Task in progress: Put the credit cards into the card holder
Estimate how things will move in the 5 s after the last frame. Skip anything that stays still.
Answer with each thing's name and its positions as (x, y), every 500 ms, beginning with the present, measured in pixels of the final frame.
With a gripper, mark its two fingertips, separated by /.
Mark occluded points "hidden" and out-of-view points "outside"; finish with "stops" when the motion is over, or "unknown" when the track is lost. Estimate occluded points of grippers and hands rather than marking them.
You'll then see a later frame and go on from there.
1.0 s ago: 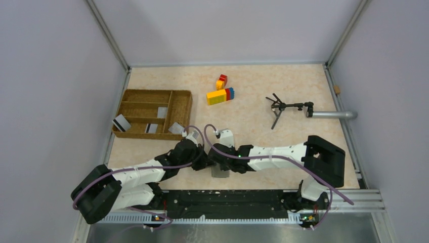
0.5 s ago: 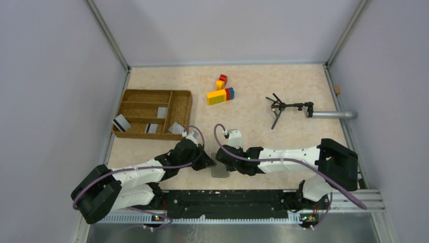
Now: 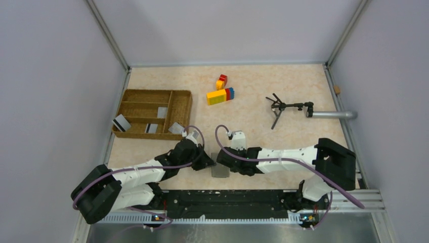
robot's right gripper: (234, 163)/(236, 163) (233, 159)/(235, 159) (233, 161)/(233, 161) (233, 161)/(234, 161) (233, 161)/(233, 161) (232, 162)/(232, 162) (233, 162)/(233, 162) (231, 164)/(231, 164) (225, 163)/(225, 163) stops

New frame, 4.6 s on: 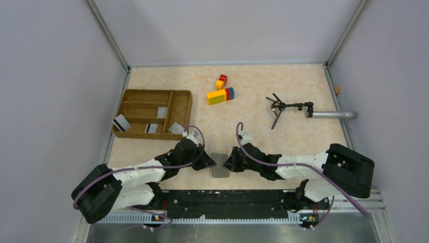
robot's left gripper: (215, 163)/(215, 163) (215, 163)/(215, 163) (215, 163)/(215, 163) (215, 163)/(215, 163) (214, 163)/(214, 162) (213, 162)/(213, 161) (212, 161)/(213, 161) (205, 162)/(216, 159) (181, 135)/(197, 130) (145, 116)/(165, 112) (141, 121)/(162, 117)
robot's right gripper: (224, 164)/(224, 164) (224, 164)/(224, 164) (224, 164)/(224, 164) (223, 164)/(223, 164) (222, 163)/(222, 163) (221, 161)/(221, 161) (220, 160)/(220, 160) (219, 156)/(224, 156) (241, 135)/(254, 136) (280, 120)/(298, 123) (295, 113)/(314, 117)

